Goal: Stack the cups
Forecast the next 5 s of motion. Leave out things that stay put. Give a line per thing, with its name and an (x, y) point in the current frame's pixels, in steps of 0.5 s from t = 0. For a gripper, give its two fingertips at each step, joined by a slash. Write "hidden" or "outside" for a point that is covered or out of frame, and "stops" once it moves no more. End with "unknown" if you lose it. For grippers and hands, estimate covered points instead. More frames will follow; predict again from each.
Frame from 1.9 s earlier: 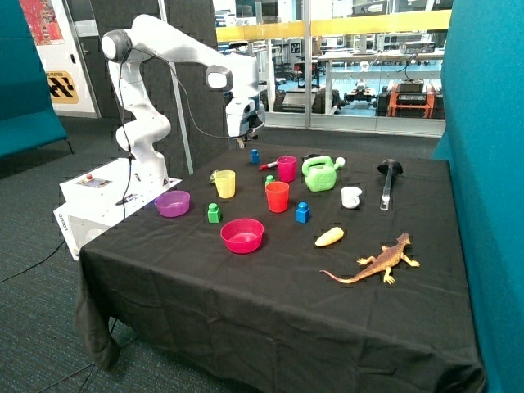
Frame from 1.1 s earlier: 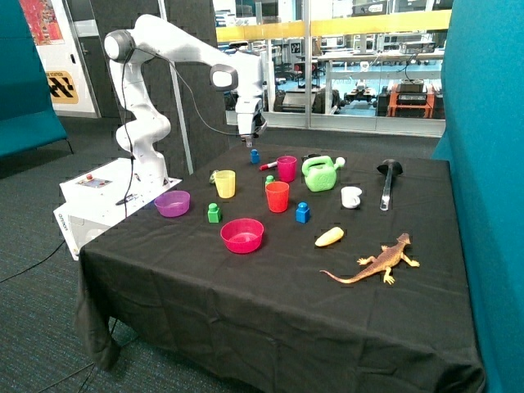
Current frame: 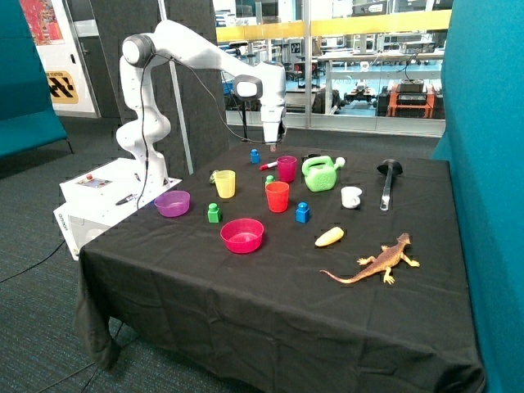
pink cup: (287, 169) (287, 169) (287, 169) (287, 169) (287, 169) (287, 169) (286, 169) (286, 169) (284, 167) (275, 160) (265, 153)
gripper: (275, 150)/(275, 148) (285, 158)/(286, 154) (285, 162)/(286, 158) (286, 163)/(286, 160) (287, 167)/(287, 163) (288, 169)/(288, 166) (287, 170)/(287, 169) (287, 170)/(287, 169) (287, 166)/(287, 166) (282, 159)/(282, 159) (268, 149)/(268, 149)

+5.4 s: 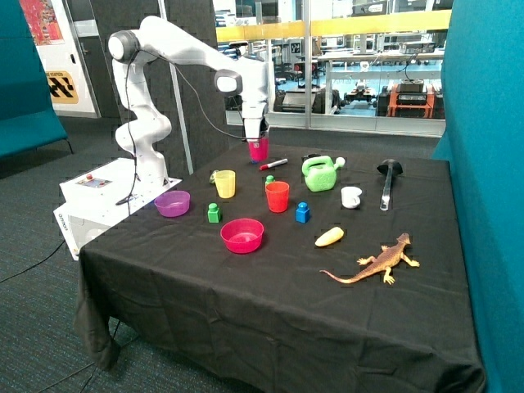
pink cup: (258, 148) (244, 148) (231, 148) (225, 153) (221, 157) (220, 161) (219, 164) (220, 165) (223, 165) stops
gripper: (258, 147)/(258, 147) (241, 145)/(241, 145) (228, 147)/(228, 147) (220, 152)/(220, 152) (217, 156)/(217, 156) (216, 160)/(216, 160) (215, 163)/(215, 163) (215, 164)/(215, 164) (221, 163)/(222, 163) stops

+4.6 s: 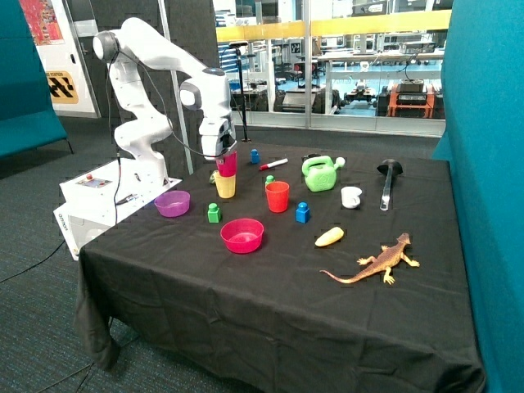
pink cup: (226, 165) (226, 162) (224, 161) (225, 165) (226, 169) (226, 172) (225, 175) (223, 176) (225, 179) stops
gripper: (223, 163)/(223, 163) (222, 162)/(223, 161) (219, 161)/(220, 161) (219, 165)/(219, 165) (222, 169)/(222, 169) (222, 173)/(222, 173) (221, 175)/(222, 175) (220, 175)/(220, 175) (218, 176)/(219, 175) (218, 179)/(222, 174) (224, 174)/(228, 170)

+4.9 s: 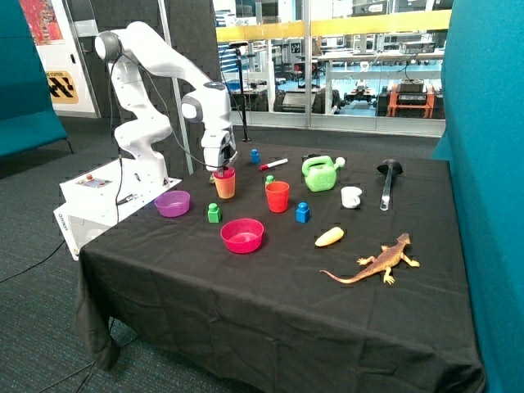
gripper: (223, 175)/(226, 171) (236, 170)/(240, 163) (250, 168)/(252, 162) (260, 167)/(262, 162) (269, 172)/(271, 166) (277, 176)/(279, 170) (279, 181)/(281, 176) (275, 187)/(277, 181) (274, 188)/(276, 183) stops

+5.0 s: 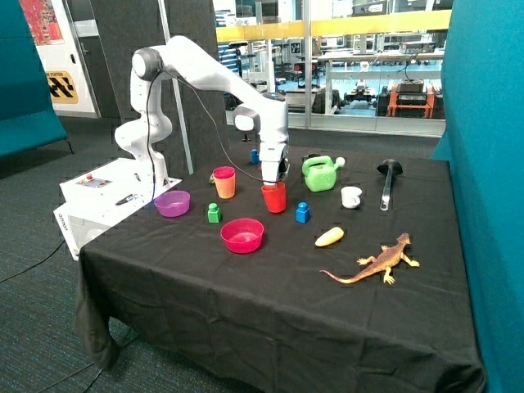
red cup: (274, 197) (273, 195) (271, 191) (266, 178) (258, 166) (251, 157) (244, 153) (238, 152) (232, 154) (226, 156) (221, 157)
gripper: (275, 187)/(275, 186) (274, 186)/(274, 186) (271, 180)/(271, 179) (266, 167)/(266, 167) (257, 155)/(257, 154) (250, 147)/(250, 146) (243, 142)/(243, 142) (239, 141)/(239, 141) (230, 144)/(230, 144) (226, 146)/(226, 146) (221, 148)/(221, 147)

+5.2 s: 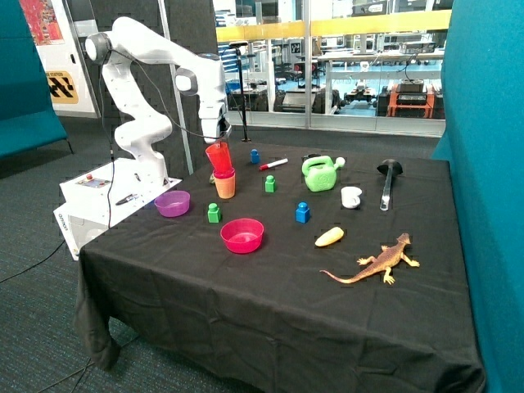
red cup: (219, 157) (216, 158) (217, 160) (219, 162) (220, 165) (220, 168) (220, 169) (222, 170) (226, 174) stops
gripper: (219, 148)/(219, 148) (216, 148)/(216, 148) (217, 151)/(217, 150) (220, 152)/(220, 152) (220, 155)/(220, 155) (219, 158)/(219, 157) (219, 159)/(219, 159) (222, 160)/(222, 160) (227, 165)/(228, 164) stops

